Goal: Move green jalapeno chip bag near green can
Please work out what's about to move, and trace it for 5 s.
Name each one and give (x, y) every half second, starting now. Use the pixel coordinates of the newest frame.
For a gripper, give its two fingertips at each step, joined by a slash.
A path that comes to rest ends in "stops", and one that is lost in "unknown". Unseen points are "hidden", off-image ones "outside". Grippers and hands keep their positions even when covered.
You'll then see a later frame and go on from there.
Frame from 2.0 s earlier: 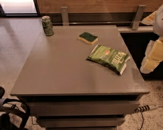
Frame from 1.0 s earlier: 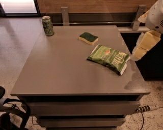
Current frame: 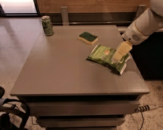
green jalapeno chip bag: (109, 58) (109, 58) (108, 56) (108, 55) (107, 54) (107, 53) (107, 53) (107, 53) (107, 53) (108, 50) (111, 42)
robot gripper: (113, 61)/(122, 36) (108, 64)/(117, 43) (103, 67)/(112, 47) (102, 65)/(110, 48) (101, 61)/(108, 51) (102, 60)/(107, 53) (102, 59)/(106, 54) (102, 59)/(106, 54) (102, 59)/(106, 54) (104, 57)/(108, 51) (107, 49)/(111, 43)

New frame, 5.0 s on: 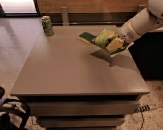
green jalapeno chip bag: (111, 42) (108, 31) (98, 23) (90, 19) (88, 18) (85, 21) (80, 25) (76, 23) (73, 22) (72, 24) (71, 25)
robot gripper: (107, 49)/(111, 43) (103, 40)/(107, 34) (95, 31)/(99, 25) (88, 27)/(92, 21) (85, 26)/(89, 20) (82, 28)/(86, 23) (78, 31)/(81, 26) (74, 30)/(77, 25) (70, 29)/(73, 24) (69, 30)/(73, 25) (69, 31)/(72, 26)

